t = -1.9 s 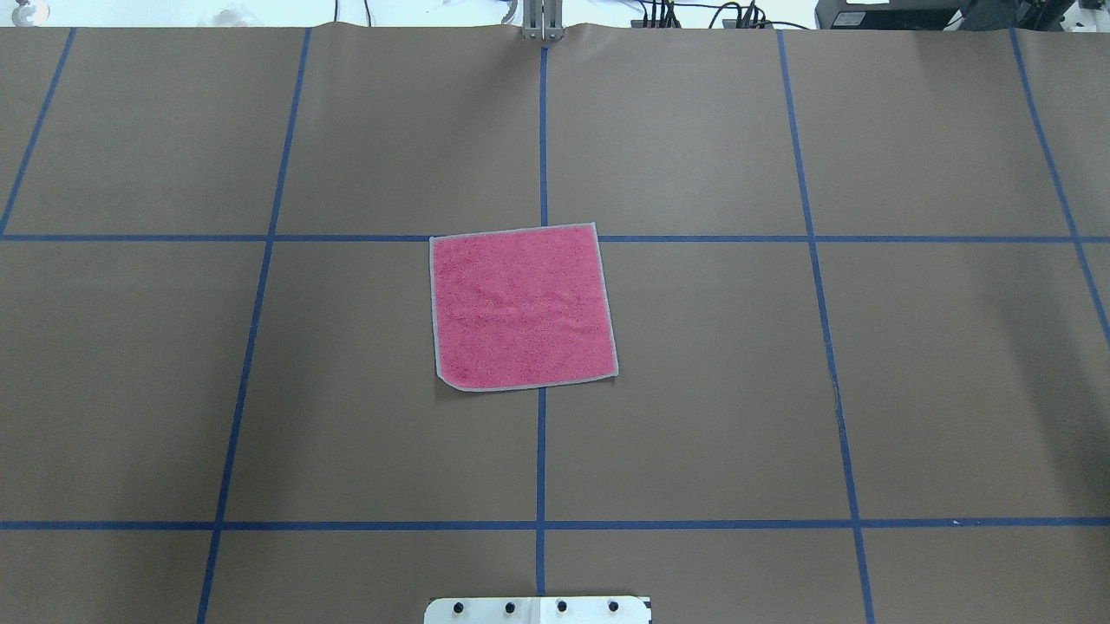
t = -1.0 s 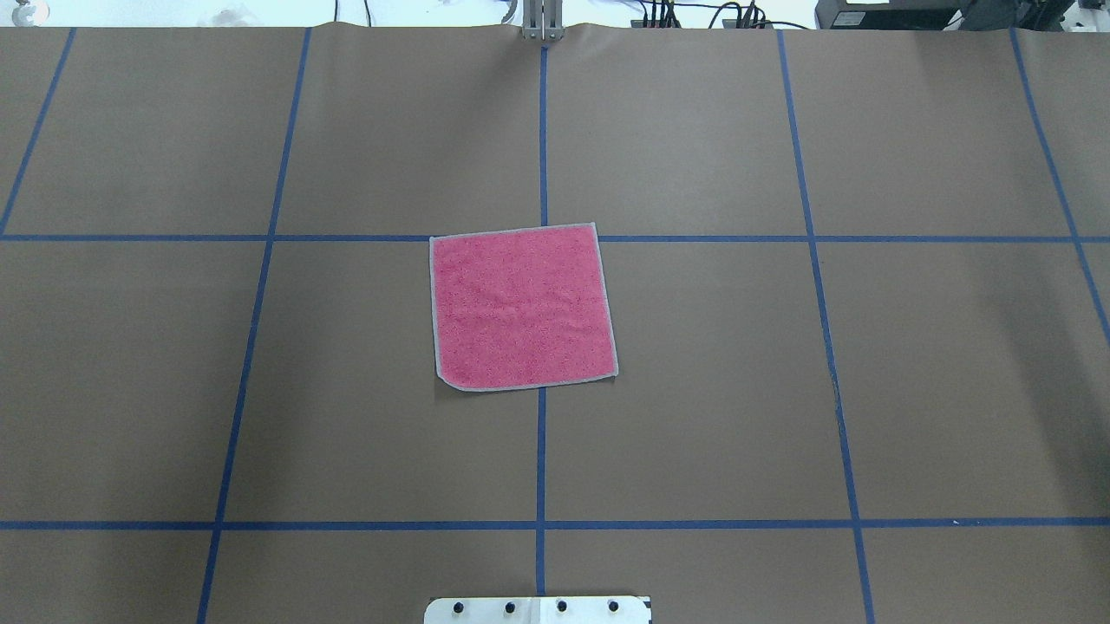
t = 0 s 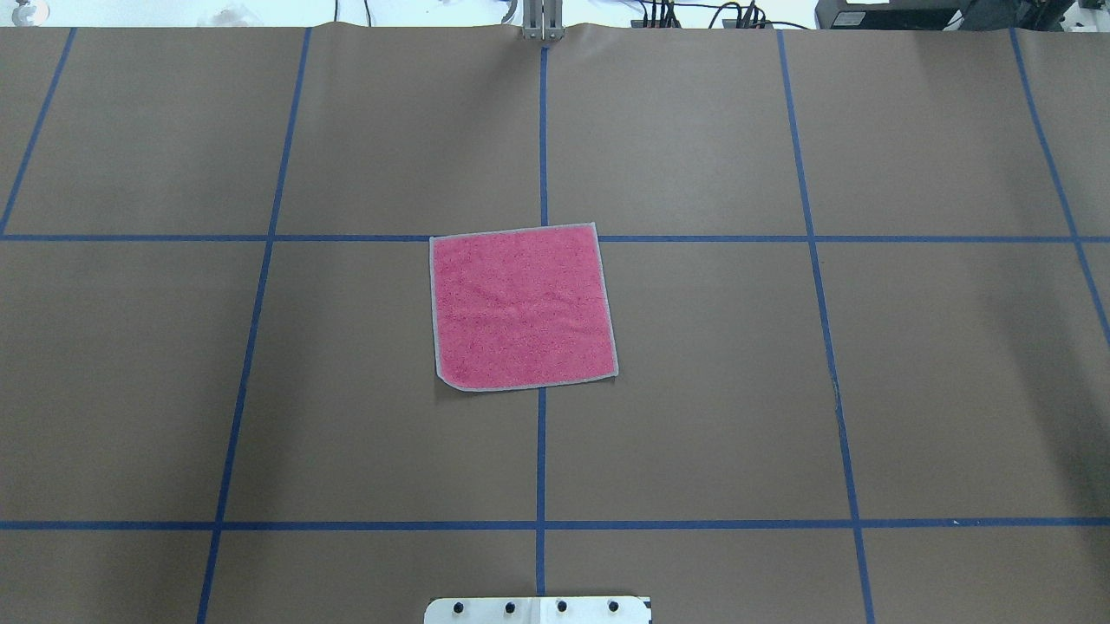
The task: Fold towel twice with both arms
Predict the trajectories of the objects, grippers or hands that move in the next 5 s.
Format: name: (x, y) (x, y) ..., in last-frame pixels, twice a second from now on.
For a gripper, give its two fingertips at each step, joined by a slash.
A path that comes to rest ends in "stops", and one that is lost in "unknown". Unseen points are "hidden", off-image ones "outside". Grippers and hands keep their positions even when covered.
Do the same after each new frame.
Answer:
robot's right gripper: outside (1056, 294)/outside (889, 286)/(947, 304) (744, 315)/(800, 341) (629, 349)/(680, 382) (603, 363)/(641, 394) (607, 368)/(631, 388) (609, 369)/(632, 387) (613, 372)/(628, 384) (617, 377)/(617, 377) (617, 376)/(617, 376)

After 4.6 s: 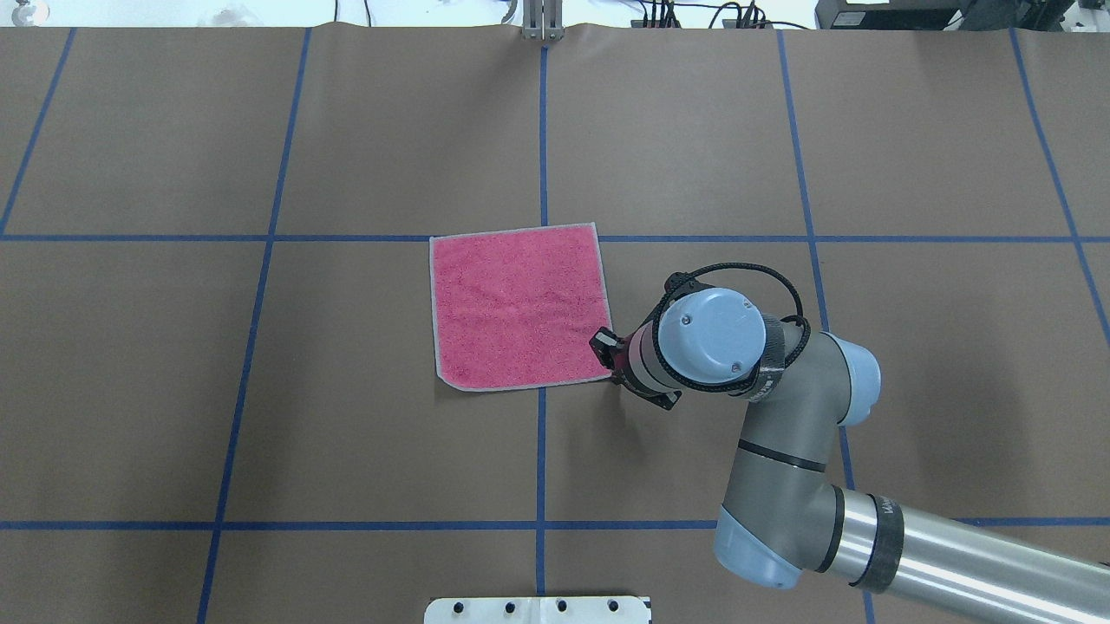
pink and gray towel: (522, 307) (522, 307) (522, 307) (522, 307) (522, 307) (522, 307) (523, 308) (526, 312) (532, 322) (540, 333) (545, 339)
robot's left gripper: outside outside outside outside outside outside outside (37, 245)/(108, 224) (239, 295)/(306, 269) (352, 368)/(414, 336) (413, 398)/(465, 364)
robot's right gripper: (617, 377)/(617, 377) (617, 376)/(617, 376) (617, 374)/(620, 377) (611, 368)/(629, 384) (617, 375)/(618, 376) (613, 374)/(613, 374) (618, 374)/(618, 374) (622, 377)/(622, 377) (626, 387)/(626, 387) (633, 404)/(633, 404) (635, 414)/(635, 414)

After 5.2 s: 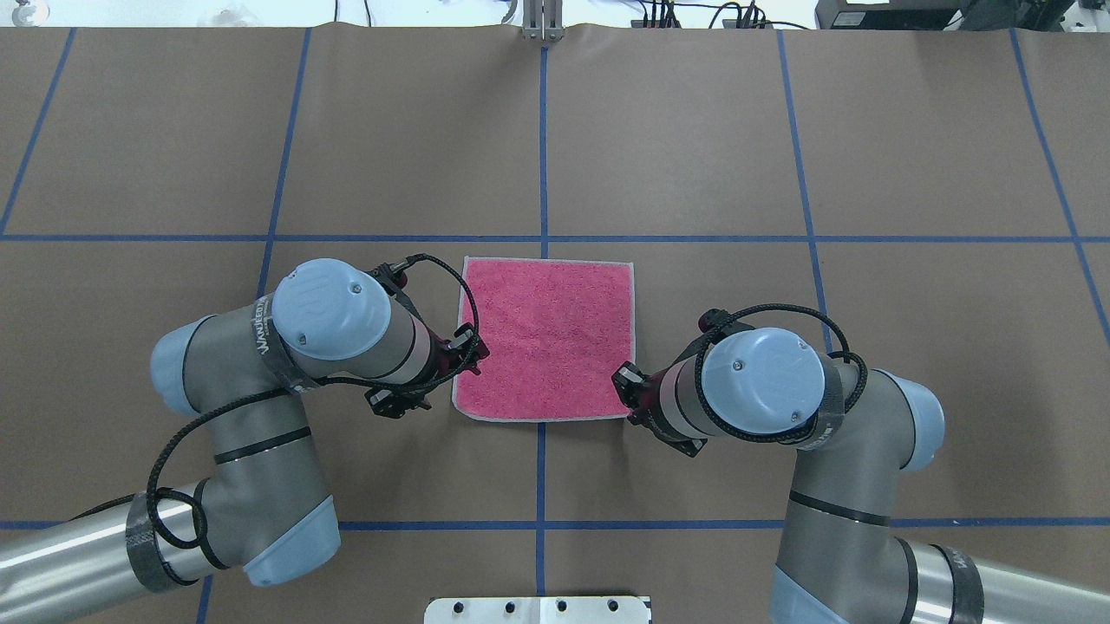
pink and gray towel: (546, 340) (547, 341) (548, 341) (548, 341) (548, 341) (549, 338) (550, 333) (549, 325) (548, 316) (546, 308) (545, 303)
robot's left gripper: (427, 401)/(474, 370) (441, 418)/(477, 393) (445, 422)/(474, 401) (448, 420)/(469, 405) (452, 417)/(465, 407) (463, 410)/(463, 410) (467, 386)/(467, 386) (464, 345)/(464, 345) (462, 315)/(462, 315) (457, 293)/(457, 293) (458, 277)/(458, 277)
robot's right gripper: (635, 416)/(635, 416) (635, 420)/(635, 420) (635, 421)/(635, 421) (636, 422)/(636, 422) (637, 422)/(637, 422) (637, 422)/(637, 422) (645, 395)/(645, 395) (642, 343)/(642, 343) (637, 316)/(637, 316) (633, 294)/(633, 294) (637, 283)/(637, 283)

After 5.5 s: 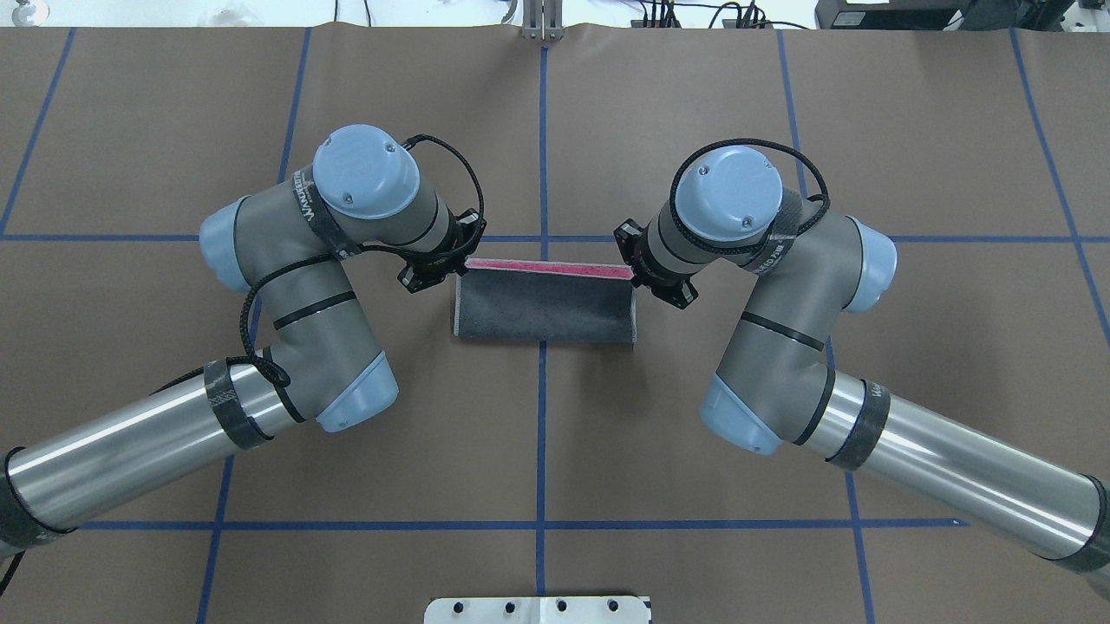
robot's left gripper: (460, 269)/(460, 269) (462, 267)/(462, 267) (461, 267)/(461, 267) (461, 268)/(461, 267) (444, 274)/(476, 245) (443, 280)/(488, 236) (455, 308)/(501, 265) (458, 324)/(504, 282) (458, 326)/(504, 285) (454, 325)/(500, 284) (430, 314)/(477, 271)
robot's right gripper: (639, 281)/(639, 281) (635, 279)/(635, 279) (636, 275)/(636, 275) (636, 268)/(637, 269) (625, 244)/(648, 271) (616, 229)/(659, 277) (631, 243)/(675, 291) (640, 247)/(685, 295) (644, 248)/(688, 296) (644, 252)/(688, 300) (626, 290)/(672, 336)

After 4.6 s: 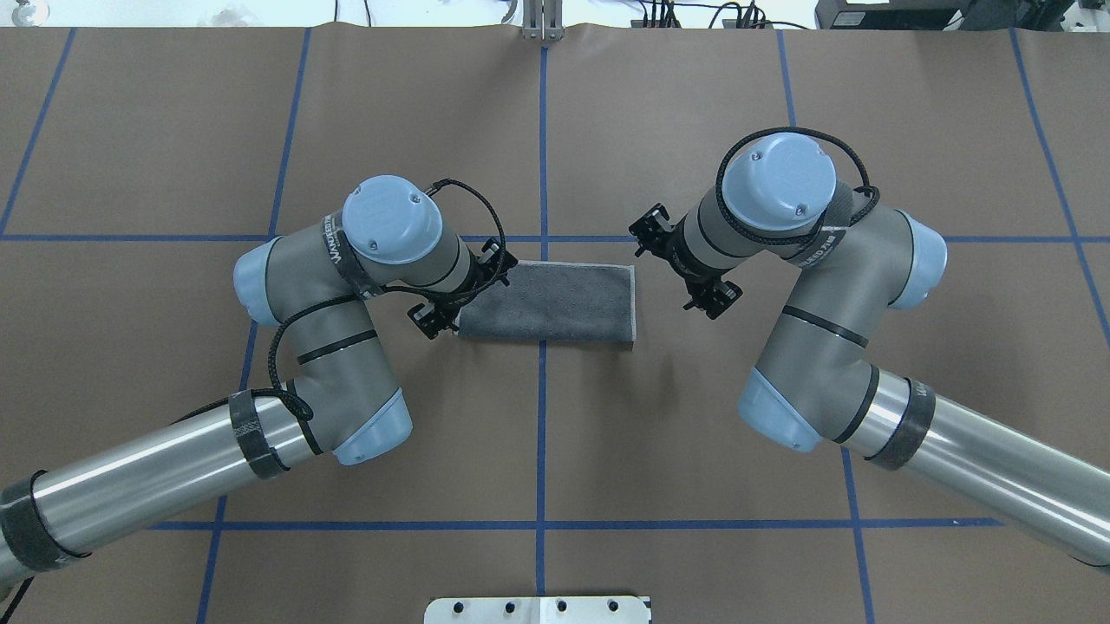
pink and gray towel: (545, 302) (545, 302) (545, 302) (545, 302) (545, 302) (545, 302) (538, 320) (529, 343) (517, 367) (506, 379) (501, 383)
robot's left gripper: (454, 323)/(501, 282) (426, 314)/(473, 270) (412, 312)/(460, 267) (411, 311)/(459, 266) (411, 312)/(459, 267) (412, 313)/(460, 268) (407, 317)/(456, 271) (400, 325)/(450, 278) stops
robot's right gripper: (643, 255)/(688, 302) (624, 294)/(670, 340) (618, 321)/(654, 360) (619, 321)/(644, 354) (619, 319)/(636, 345) (625, 330)/(625, 331) (616, 338)/(616, 339) (579, 394)/(579, 395) (530, 433)/(531, 434) (497, 441)/(498, 442) (496, 441)/(497, 443)

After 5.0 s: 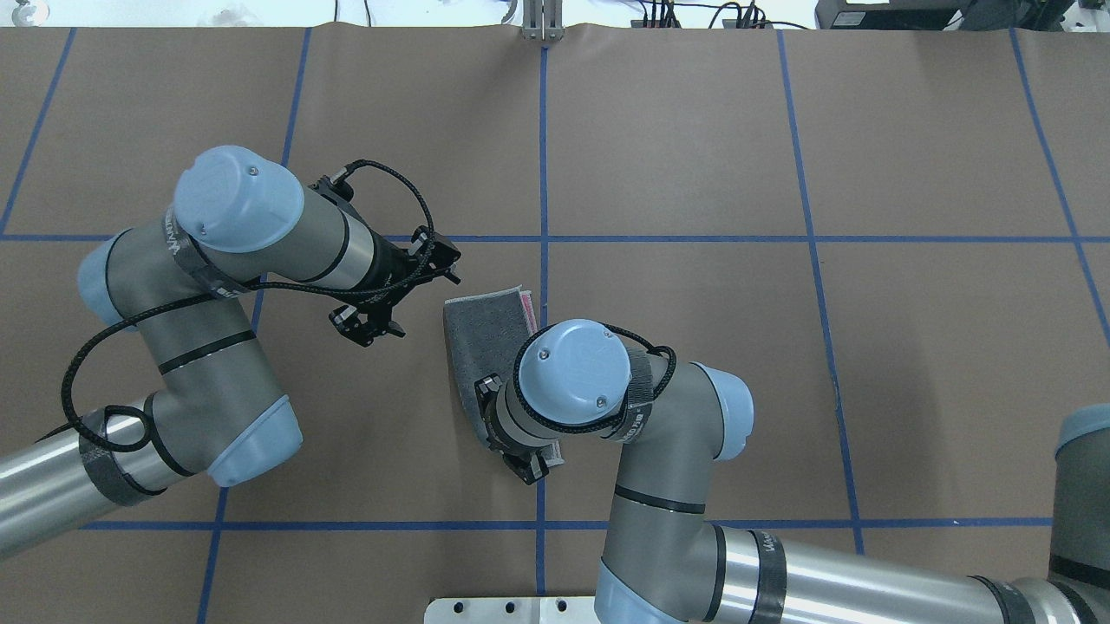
robot's left gripper: (402, 329)/(452, 281) (402, 332)/(452, 284) (427, 394)/(477, 346) (442, 452)/(485, 403) (446, 468)/(482, 422) (455, 485)/(488, 443) (465, 480)/(492, 447) (469, 474)/(489, 450) (480, 463)/(481, 462) (479, 458)/(480, 457) (462, 445)/(462, 444)
robot's right gripper: (496, 441)/(497, 443) (502, 399)/(529, 449) (589, 301)/(629, 358) (630, 264)/(673, 318) (636, 262)/(679, 316) (649, 260)/(692, 312) stops

